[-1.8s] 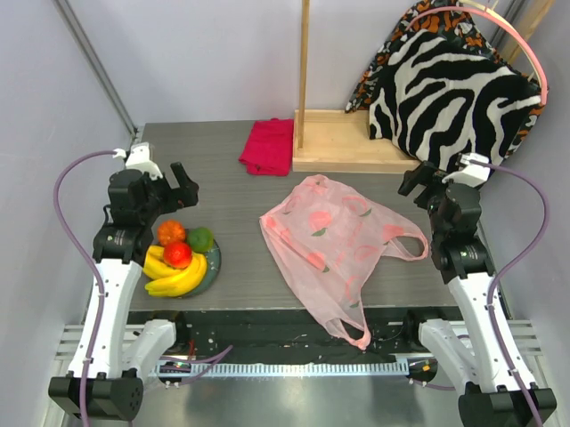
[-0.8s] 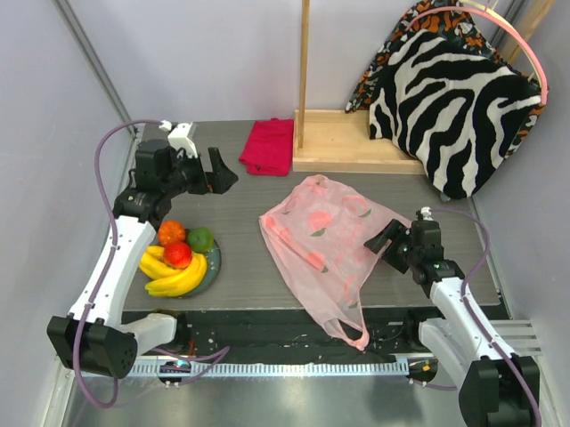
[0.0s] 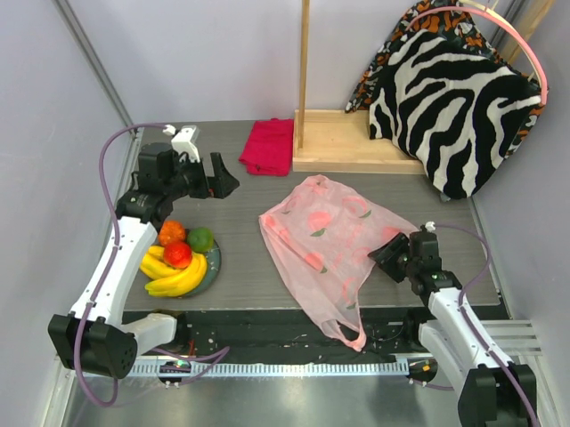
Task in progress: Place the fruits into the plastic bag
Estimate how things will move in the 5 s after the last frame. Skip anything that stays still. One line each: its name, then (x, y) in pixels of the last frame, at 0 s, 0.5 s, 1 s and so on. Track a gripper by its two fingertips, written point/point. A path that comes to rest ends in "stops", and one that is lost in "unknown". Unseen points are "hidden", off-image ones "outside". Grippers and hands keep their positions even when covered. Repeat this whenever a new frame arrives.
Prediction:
pink plastic bag: (330, 247) (311, 235) (290, 234) (280, 234) (281, 228) (294, 218) (300, 215) (308, 196) (324, 161) (332, 206) (337, 227)
robot's left gripper: (211, 180)/(238, 182) (237, 187)/(262, 194) (289, 210)/(310, 229) (290, 219)/(311, 235) (299, 233)/(299, 233) (301, 219)/(301, 220) (304, 222)/(304, 222) (288, 201)/(288, 201) (249, 181)/(251, 181) (256, 201)/(277, 209) (265, 219)/(288, 234)
robot's right gripper: (370, 254)/(380, 265) (360, 233)/(360, 233) (317, 216)/(317, 216) (308, 208)/(308, 208) (310, 206)/(311, 207) (314, 217)/(328, 218) (313, 228)/(331, 230) (347, 214)/(347, 214) (389, 157)/(389, 157) (352, 177)/(352, 177) (343, 183)/(343, 183)

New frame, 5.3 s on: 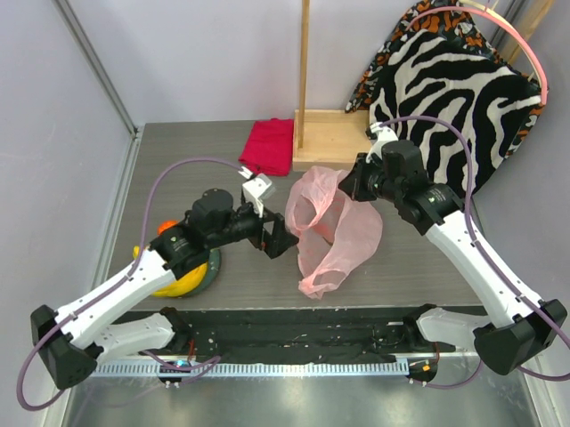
pink plastic bag: (334, 226) (331, 226) (330, 229) (323, 231) (331, 221) (328, 217) (326, 215) (324, 213) stops
red apple: hidden hidden hidden (177, 254) (177, 254) (177, 254) (177, 254) (177, 254) (177, 254) (179, 252) (185, 240)
robot's left gripper: (277, 218)/(299, 239) (274, 205)/(303, 224) (283, 197)/(289, 200) (267, 170)/(291, 182) (247, 199)/(275, 217) (169, 240)/(204, 232) (153, 249)/(185, 233) (156, 257)/(184, 239) (162, 257)/(190, 239) (167, 256)/(187, 243) (165, 248)/(186, 235)
robot's right gripper: (341, 185)/(341, 185) (337, 188)/(337, 188) (335, 194)/(335, 194) (326, 204)/(326, 204) (329, 193)/(329, 193) (330, 187)/(330, 187) (331, 185)/(331, 185) stops

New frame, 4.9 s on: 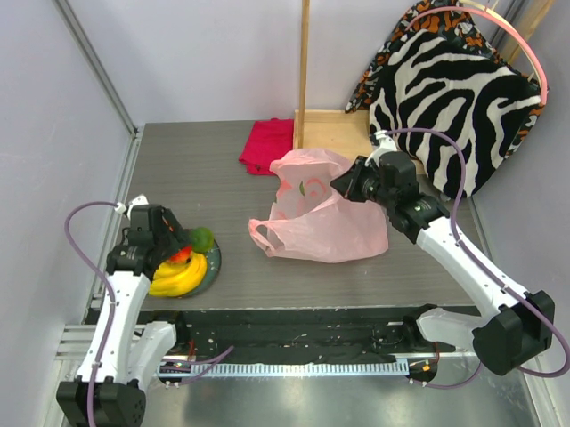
pink plastic bag: (322, 213) (319, 212) (320, 216) (321, 216) (330, 221) (340, 224) (339, 226) (321, 221) stops
red apple: (177, 249) (208, 209) (283, 198) (297, 190) (302, 197) hidden hidden (316, 234) (313, 214) (319, 217) (323, 219)
robot's left gripper: (164, 252)/(185, 238) (197, 210)/(216, 203) (282, 194)/(305, 201) (288, 182)/(311, 189) (307, 210)/(326, 216) (313, 220)/(334, 225) (306, 219)/(330, 225) (279, 201)/(303, 212) (255, 211)/(280, 224) (214, 198)/(244, 208) (153, 217)/(183, 202)
robot's right gripper: (334, 183)/(334, 183) (332, 183)/(332, 183) (331, 186)/(331, 186) (331, 186)/(331, 186) (328, 193)/(329, 193) stops

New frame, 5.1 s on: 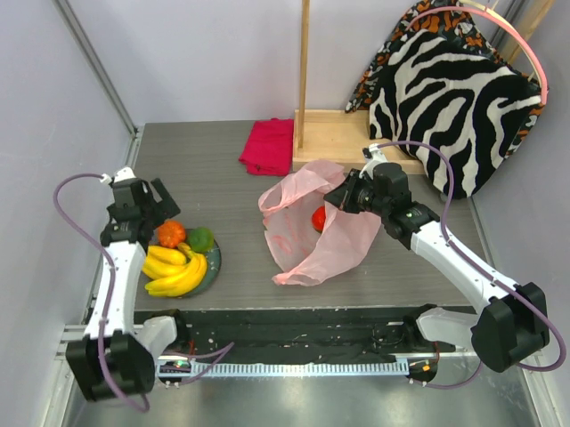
pink plastic bag: (318, 223) (318, 225) (318, 225) (318, 225) (318, 225) (318, 225) (319, 225) (322, 223) (326, 222) (331, 220) (333, 218)
orange fruit: (171, 234) (171, 234) (171, 234) (170, 235) (167, 227) (179, 199) (241, 164) (287, 202) (306, 223) (306, 223) (307, 247)
robot's left gripper: (145, 223)/(173, 206) (146, 228)/(173, 212) (156, 235)/(182, 221) (159, 239)/(180, 228) (155, 233)/(177, 222) (160, 201)/(182, 191) (229, 156)/(248, 163) (283, 192)/(292, 209) (293, 218)/(307, 235) (297, 227)/(314, 239) (302, 242)/(324, 255)

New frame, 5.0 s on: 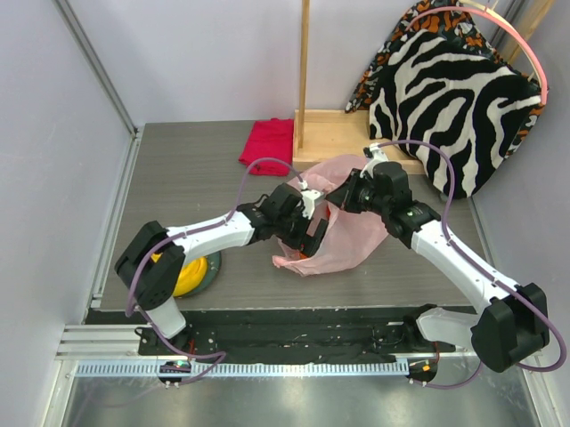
pink plastic bag: (333, 218) (332, 220) (331, 219) (327, 220) (322, 221) (321, 222) (319, 213) (319, 212) (319, 212) (313, 210) (279, 198)
red apple: (333, 213) (333, 213) hidden hidden hidden hidden hidden hidden hidden hidden (298, 217)
orange fruit: (307, 247) (309, 249) (313, 248) (306, 247) (299, 248) (297, 250) (297, 251) hidden hidden (290, 254) hidden
robot's left gripper: (302, 242)/(324, 255) (298, 232)/(319, 249) (271, 206)/(293, 233) (264, 199)/(290, 217) (278, 204)/(287, 209) (286, 204)/(286, 204) (281, 199)/(281, 199) (279, 201)/(279, 201) (278, 201)/(278, 201) (276, 199)/(276, 199) (277, 153)/(277, 153)
robot's right gripper: (328, 197)/(328, 197) (328, 198)/(329, 198) (326, 197)/(326, 197) (313, 201)/(314, 201) (311, 202)/(311, 202) (300, 213)/(319, 209) (291, 270)/(318, 252) (286, 282)/(313, 262) (280, 284)/(304, 263) (295, 264)/(295, 264) (330, 199)/(330, 199)

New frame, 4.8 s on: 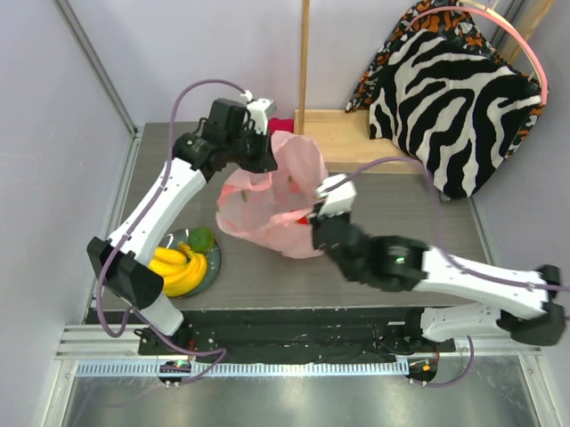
pink plastic bag: (278, 198) (281, 198) (272, 199) (268, 206) (266, 210) (269, 209) (286, 203) stops
red apple: (303, 222) (287, 207) (290, 205) hidden hidden hidden (301, 196) stops
robot's left gripper: (277, 167)/(277, 167) (284, 158)/(284, 158) (283, 171)/(284, 171) (283, 169)/(283, 169) (284, 168)/(284, 168) (286, 164)/(288, 165) (252, 155)/(279, 169) (175, 197)/(207, 189) (186, 228)/(215, 218) (187, 234)/(216, 226) (191, 240)/(215, 234)
robot's right gripper: (311, 217)/(311, 217) (321, 221)/(321, 221) (301, 237)/(326, 222) (291, 184)/(323, 175) (275, 190)/(303, 184) (293, 186)/(297, 186) (331, 186)/(331, 186) stops

